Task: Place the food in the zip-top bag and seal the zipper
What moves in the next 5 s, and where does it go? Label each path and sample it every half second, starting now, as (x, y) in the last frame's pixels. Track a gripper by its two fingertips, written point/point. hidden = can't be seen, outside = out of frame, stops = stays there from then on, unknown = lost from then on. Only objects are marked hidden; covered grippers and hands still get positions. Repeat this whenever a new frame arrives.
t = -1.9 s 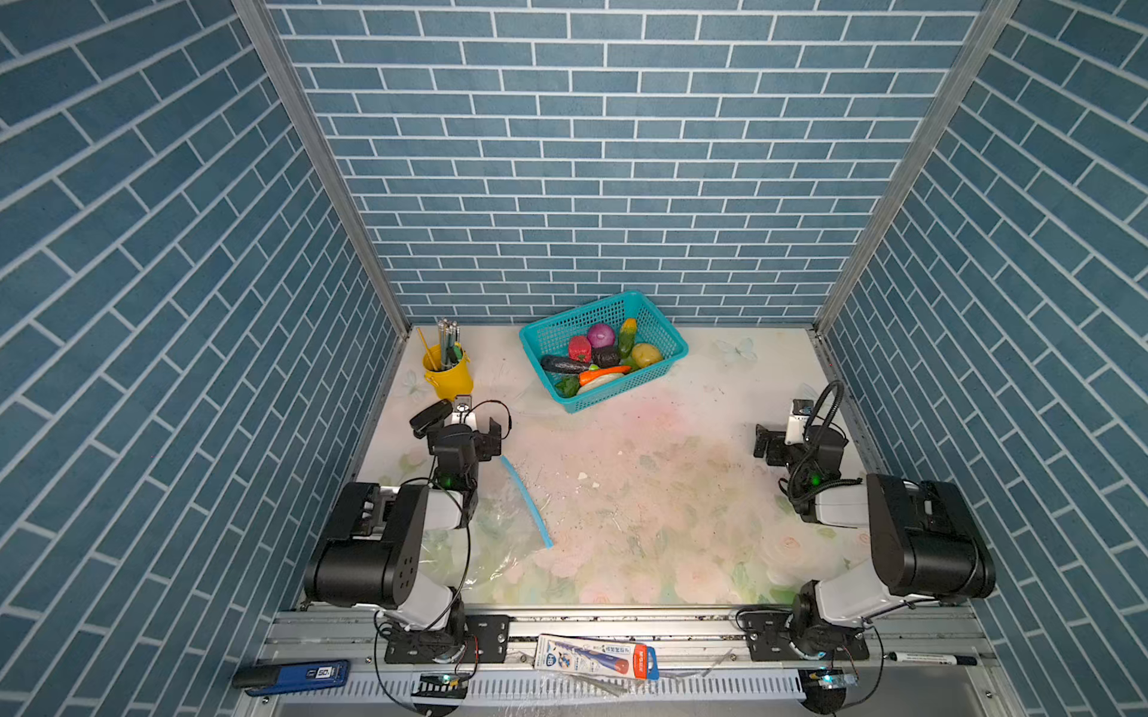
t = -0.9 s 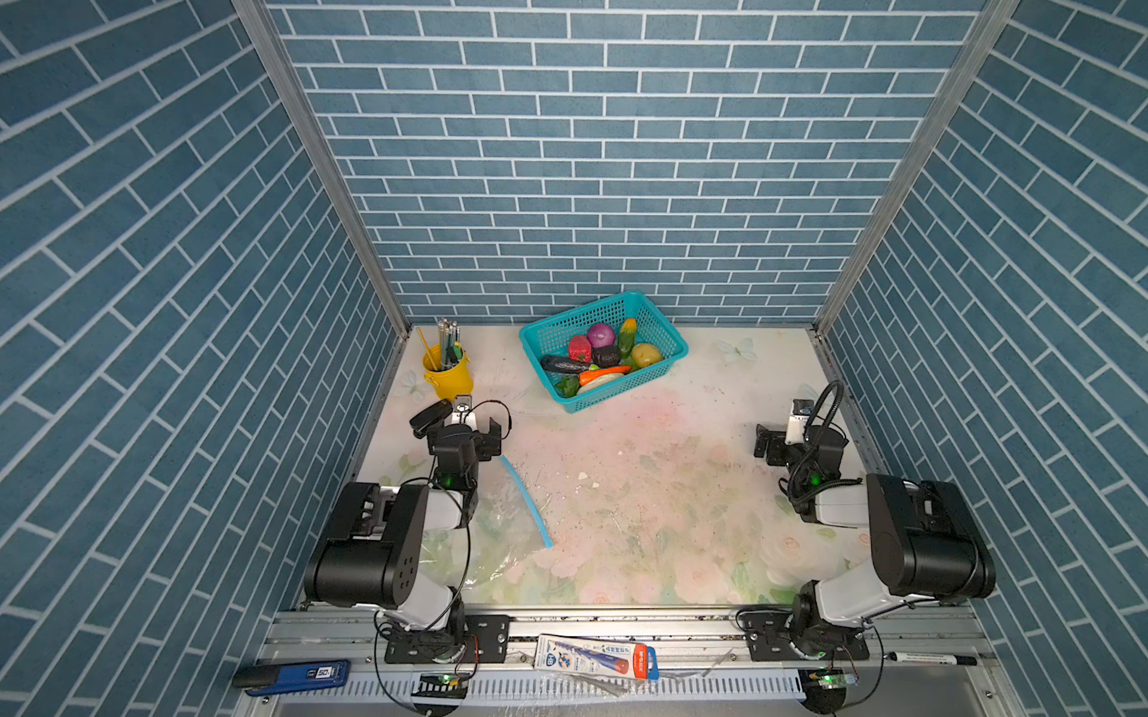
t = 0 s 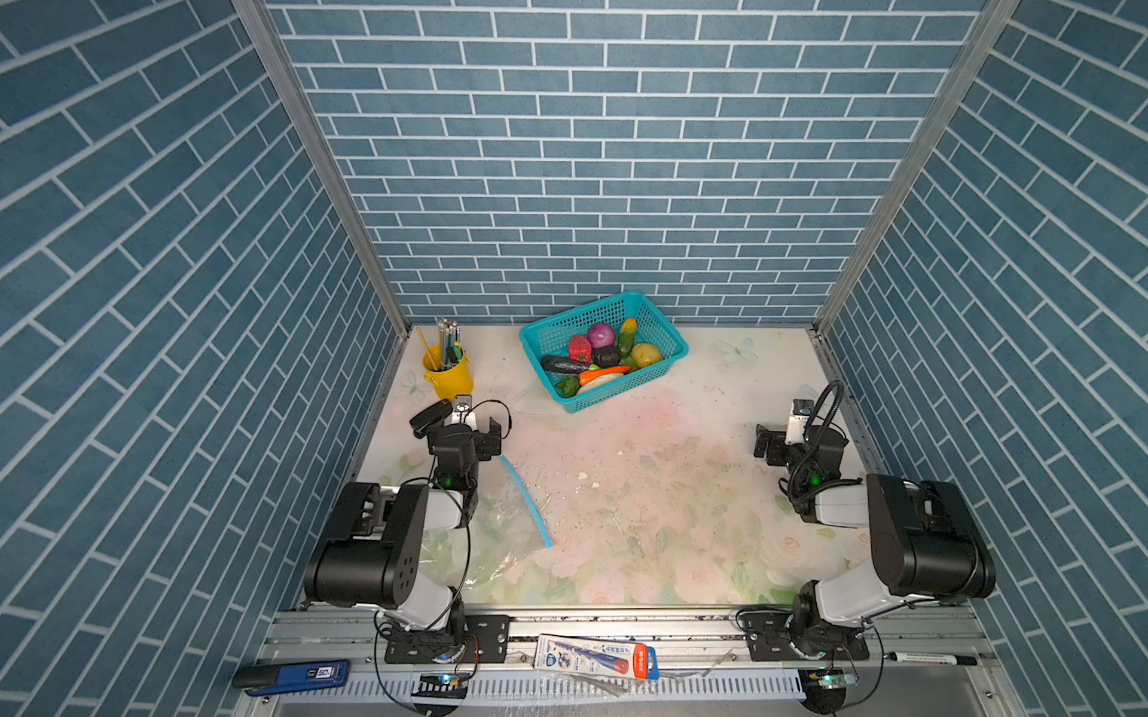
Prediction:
teal plastic basket: (605, 351) (605, 351) (605, 351) (605, 351) (605, 351) (605, 351) (605, 351) (606, 352) (613, 354) (627, 358) (632, 361)
yellow potato: (646, 355) (646, 355) (646, 355) (646, 355) (646, 355) (646, 355) (646, 355) (647, 356) (654, 361) (670, 371) (674, 376)
robot's left gripper: (444, 419)/(488, 417) (444, 419)/(488, 417) (444, 419)/(488, 417) (432, 398)/(479, 390) (467, 388)/(506, 368) (505, 378)/(536, 355) (522, 362)/(550, 339) (533, 358)/(560, 338) (541, 353)/(568, 335) (559, 349)/(587, 332) (566, 353)/(594, 338)
robot's right gripper: (759, 427)/(801, 430) (759, 427)/(801, 430) (759, 427)/(802, 430) (767, 391)/(811, 396) (716, 374)/(755, 382) (685, 347)/(712, 360) (670, 331)/(694, 342) (660, 337)/(676, 344) (671, 346)/(683, 352) (686, 365)/(700, 370) (689, 379)/(703, 384)

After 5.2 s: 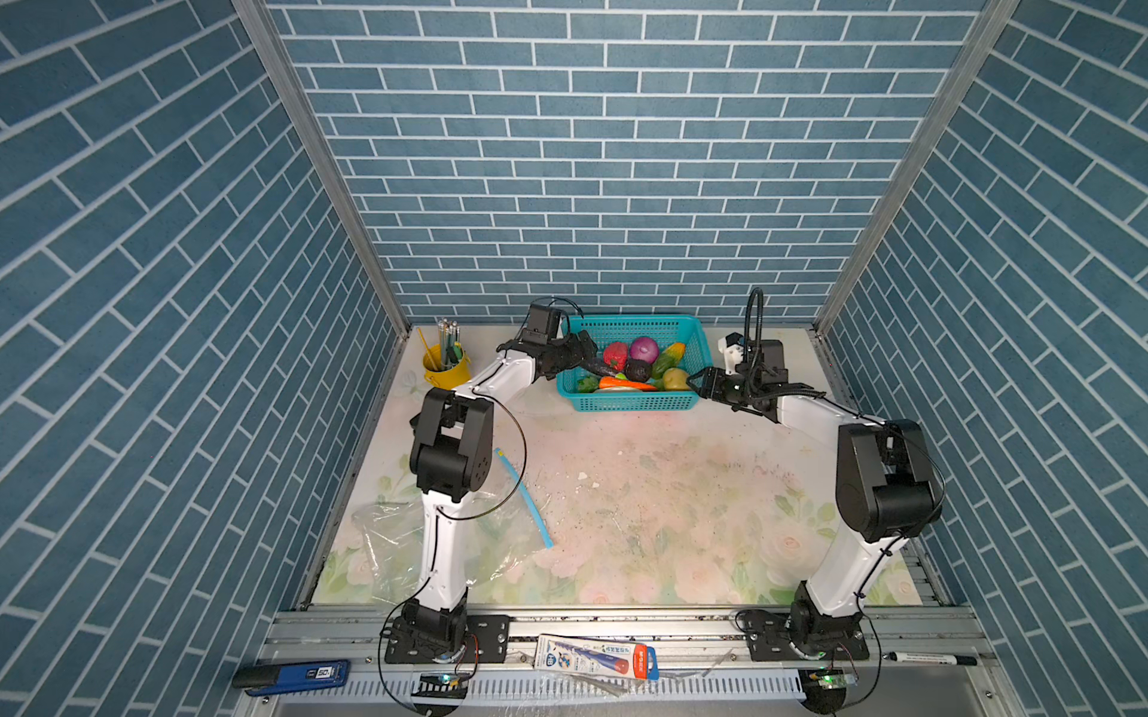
robot's left gripper: (566, 359)/(595, 343) (559, 360)/(590, 345) (536, 354)/(571, 340) (518, 410)/(556, 394) (507, 458)/(546, 441) (494, 487)/(532, 467) (487, 491)/(524, 469) (489, 499)/(525, 475) (489, 500)/(525, 475) (491, 500)/(525, 476) (501, 483)/(528, 465)
robot's right gripper: (687, 380)/(703, 385) (693, 377)/(712, 383) (698, 377)/(719, 383) (629, 439)/(650, 436) (566, 495)/(578, 480) (550, 516)/(556, 501) (537, 531)/(543, 515) (534, 527)/(538, 516) (529, 518)/(530, 514) (532, 515)/(532, 515) (537, 503)/(537, 503)

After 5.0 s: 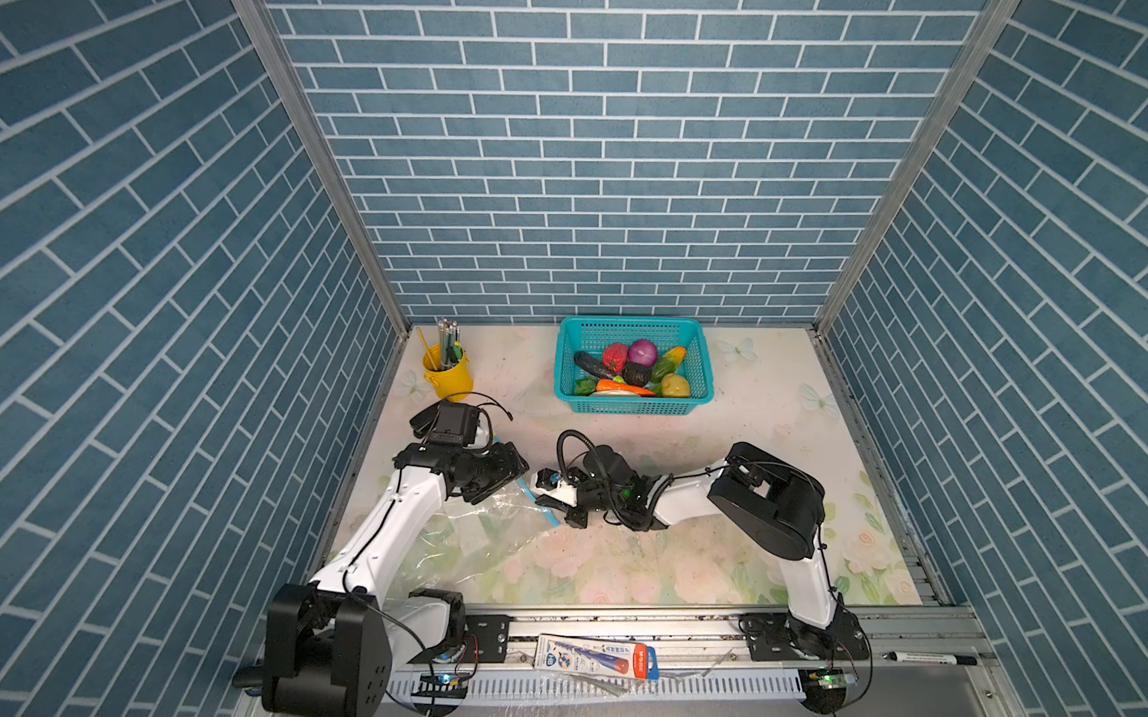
clear zip-top bag with blue zipper: (457, 522) (464, 520) (467, 519) (468, 518) (468, 518) (469, 517) (471, 514) (475, 509) (479, 505) stops
robot's left gripper: (501, 483)/(528, 465) (497, 480)/(522, 467) (500, 476)/(527, 464) (498, 469)/(522, 462) (502, 468)/(514, 466) (506, 469)/(510, 469) (515, 467)/(516, 467) (523, 466)/(523, 466) (530, 462)/(531, 462) stops
robot's right gripper: (537, 503)/(537, 503) (536, 497)/(536, 496) (535, 496)/(536, 496) (534, 495)/(534, 495) (532, 493)/(532, 493) (532, 493)/(532, 492) (533, 500)/(535, 490) (547, 499)/(551, 482) (594, 413)/(607, 397) (619, 366)/(637, 359) (621, 392)/(634, 390)

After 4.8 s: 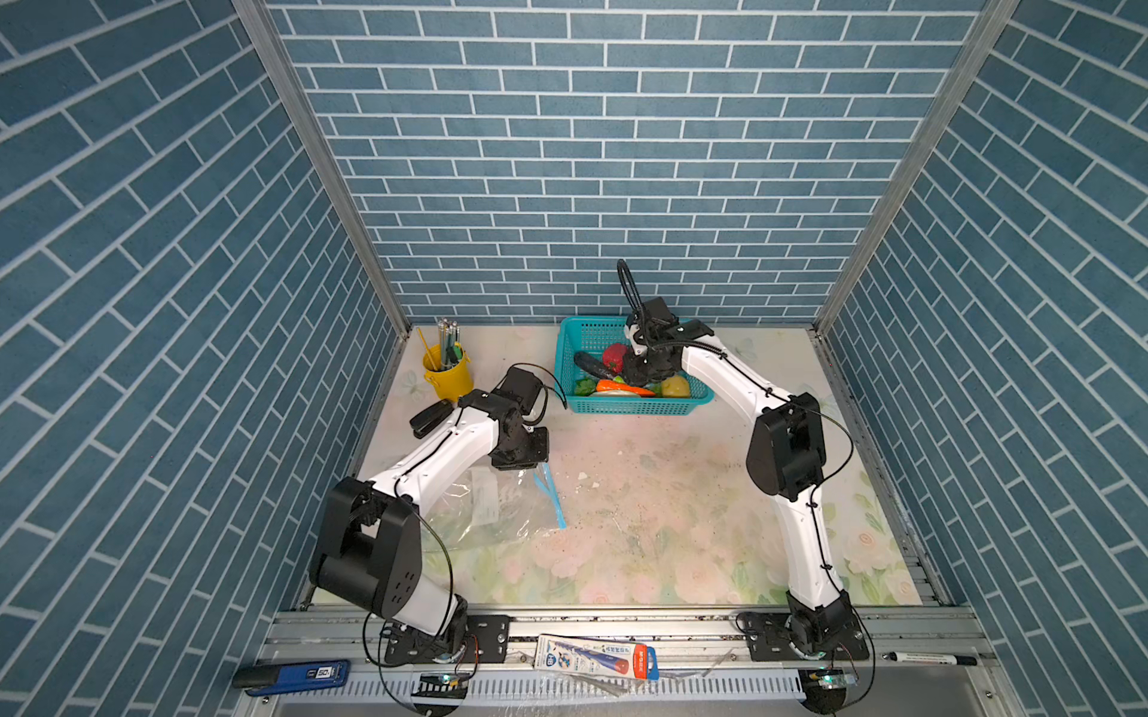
teal plastic basket: (633, 366) (632, 370) (630, 376) (632, 377) (635, 383) (639, 387) stops
yellow potato: (674, 385) (676, 389) (676, 394) (678, 395) (680, 399) (683, 407) stops
robot's right gripper: (624, 378)/(638, 376) (619, 397)/(632, 394) (618, 408)/(633, 405) (641, 405)/(658, 402) (647, 413)/(665, 409) (665, 413)/(685, 410) (669, 424)/(690, 421) (670, 413)/(694, 408) (670, 419)/(699, 412) (661, 419)/(697, 411) (662, 420)/(689, 415)

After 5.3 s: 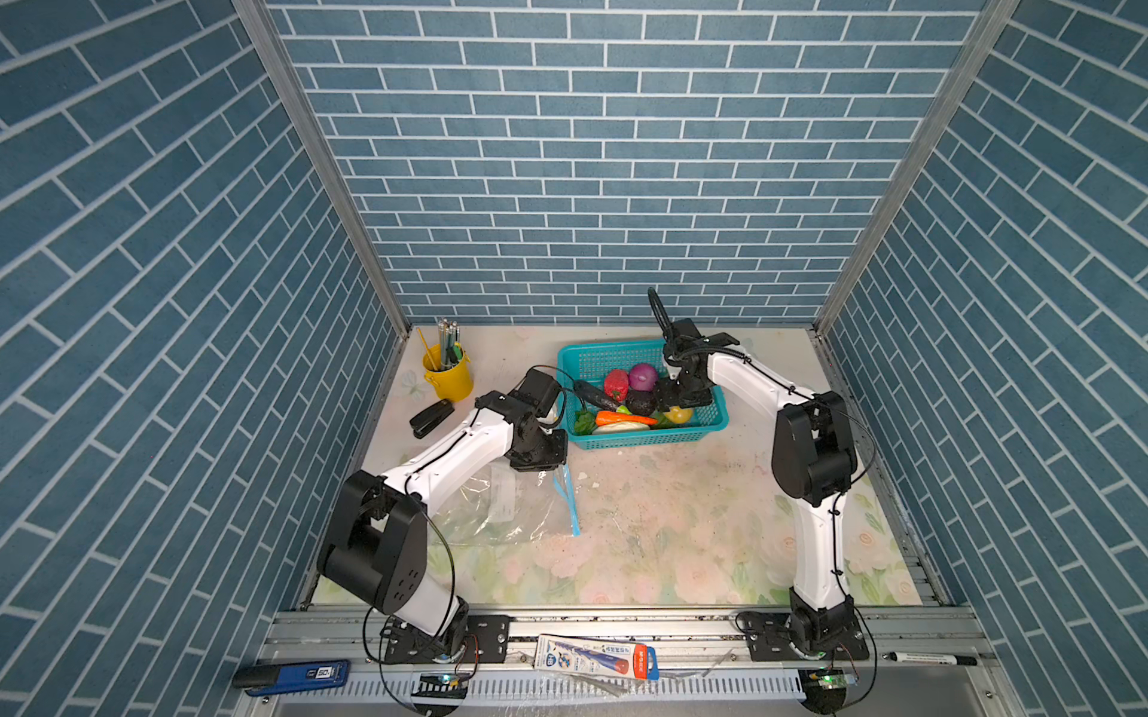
yellow potato: (678, 412) (672, 408) (664, 407) (613, 427) (592, 440) (582, 452) (582, 457) (583, 466) (584, 467) (588, 456) (593, 445)
robot's right gripper: (661, 408)/(688, 404) (655, 403)/(681, 402) (646, 401)/(671, 400) (603, 433)/(624, 427) (576, 445)/(595, 438) (569, 460)/(588, 452) (564, 461)/(581, 453) (564, 470)/(579, 461) (563, 470)/(580, 465) (569, 465)/(588, 461) (580, 447)/(592, 439)

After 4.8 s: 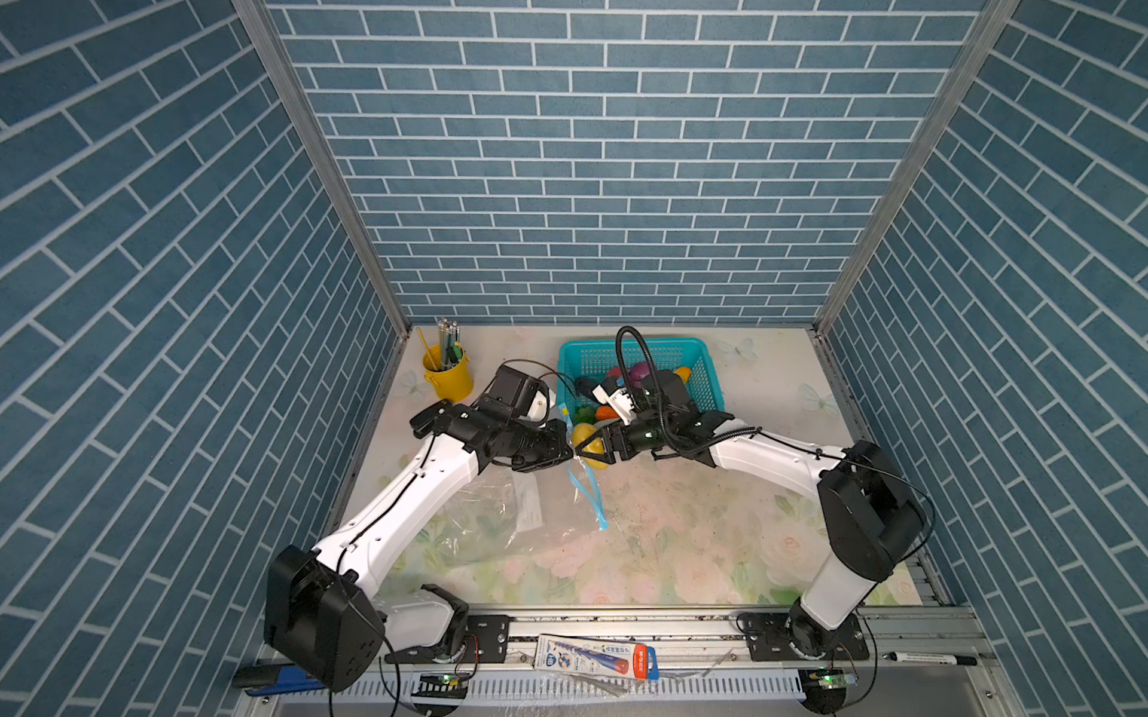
clear zip-top bag with blue zipper: (515, 497) (516, 497) (518, 495) (524, 490) (528, 480) (531, 480) (531, 480) (529, 479) (529, 479) (526, 477) (522, 468)
yellow potato: (592, 445) (593, 446) (594, 455) (595, 466) (592, 468) (593, 471) (575, 490) (543, 499) (538, 500) (536, 500) (535, 489)
robot's left gripper: (573, 453)/(574, 453) (577, 450)/(577, 449) (577, 446)/(577, 446) (583, 445)/(583, 444) (588, 443)/(588, 443) (588, 445)/(588, 444) (589, 444)/(589, 444) (581, 443)/(581, 443) (578, 441)/(578, 441) (575, 440)/(575, 440) (564, 430)/(564, 430)
robot's right gripper: (578, 451)/(592, 444) (580, 449)/(589, 445) (583, 457)/(591, 455) (578, 470)/(587, 471) (576, 470)/(586, 471) (577, 470)/(589, 472) (577, 471)/(592, 472) (588, 469)/(605, 468) (601, 463)/(618, 461) (597, 471)/(601, 471) (591, 455)/(591, 455)

